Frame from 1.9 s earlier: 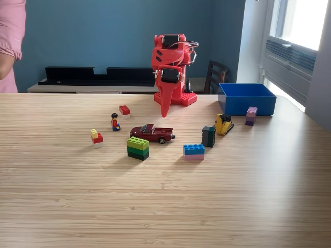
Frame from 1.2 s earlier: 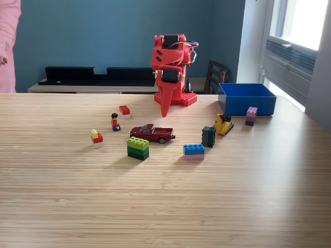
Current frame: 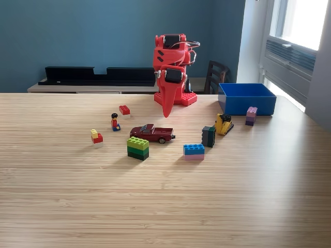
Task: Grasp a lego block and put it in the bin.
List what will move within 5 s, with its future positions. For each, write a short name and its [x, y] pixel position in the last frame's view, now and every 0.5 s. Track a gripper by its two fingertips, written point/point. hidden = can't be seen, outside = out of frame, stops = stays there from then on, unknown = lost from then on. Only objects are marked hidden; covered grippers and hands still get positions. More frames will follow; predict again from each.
red and white lego block: [125, 111] [125, 111] [125, 111] [125, 111] [125, 111] [125, 111] [125, 111] [125, 111] [125, 111] [132, 109] [132, 84]
gripper: [166, 117]/[166, 117] [166, 117]/[166, 117] [165, 117]/[165, 117] [165, 104]/[165, 104] [145, 88]/[136, 87] [153, 102]/[133, 111] [144, 99]/[121, 106] [137, 110]/[116, 116] [134, 117]/[124, 119] [136, 115]/[132, 115] [136, 89]/[132, 90]

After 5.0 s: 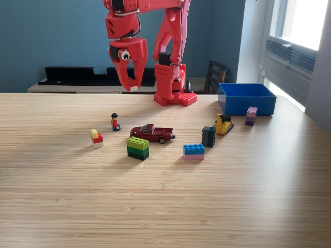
red and white lego block: [132, 84] [150, 81] [151, 81] [161, 77] [207, 70] [244, 66] [246, 72] hidden hidden hidden hidden
gripper: [136, 89]/[132, 90] [156, 86]/[153, 88] [157, 87]/[154, 88] [168, 83]/[166, 85] [221, 78]/[223, 79] [241, 67]/[245, 68] [246, 76]/[250, 76] [247, 78]/[265, 78] [245, 76]/[245, 76] [218, 82]/[218, 82] [211, 84]/[211, 84]

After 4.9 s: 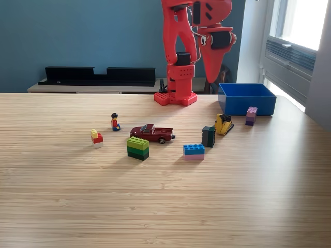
gripper: [211, 83]/[211, 83] [209, 84]/[209, 84] [202, 85]/[202, 85] [202, 85]/[202, 85] [201, 85]/[201, 85] [204, 83]/[204, 83] [209, 83]/[209, 83] [215, 83]/[215, 83] [218, 91]/[234, 91] [212, 111]/[236, 119] [209, 123]/[228, 133]

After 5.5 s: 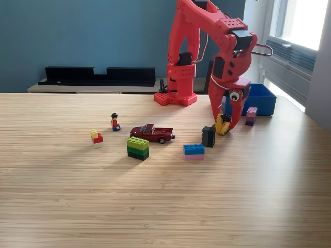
yellow toy bulldozer: [223, 125] [233, 105] [245, 85] [257, 69] [250, 78] [243, 88] [237, 96] stops
gripper: [215, 127]/[221, 130] [217, 113]/[224, 117] [245, 88]/[253, 90] [247, 74]/[254, 74] [237, 75]/[244, 77] [244, 74]/[258, 76] [241, 76]/[242, 76] [206, 84]/[206, 84] [203, 86]/[203, 86] [190, 83]/[190, 83] [180, 97]/[180, 97]

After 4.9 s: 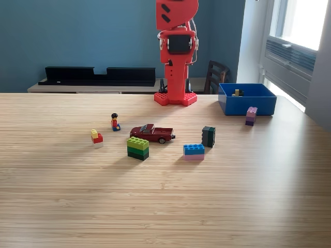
blue and pink lego block: [194, 152] [194, 152] [194, 152] [194, 152] [194, 150] [199, 133] [213, 95] [231, 88] [250, 87] [265, 89] [266, 99]
gripper: [180, 94]/[180, 94] [182, 103]/[181, 104] [186, 134]/[187, 142] [191, 149]/[192, 159] [194, 155]/[195, 158] [193, 148]/[193, 151] [204, 106]/[205, 107] [254, 69]/[258, 69] [254, 79]/[258, 80] [263, 79]/[278, 80] [266, 79]/[267, 79]

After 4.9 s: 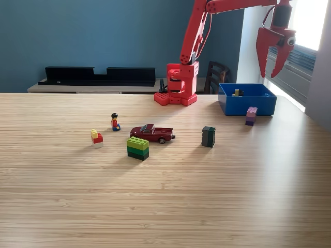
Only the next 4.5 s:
dark grey-green lego block: [208, 136] [208, 136] [208, 136] [208, 136] [208, 136] [208, 136] [208, 136] [209, 134] [209, 130] [210, 127]
gripper: [265, 78]/[270, 78] [231, 91]/[231, 91] [204, 94]/[204, 94] [205, 94]/[205, 94] [204, 89]/[204, 89] [208, 95]/[211, 98] [208, 122]/[212, 130] [208, 135]/[210, 142] [207, 140]/[208, 142] [208, 132]/[209, 134]

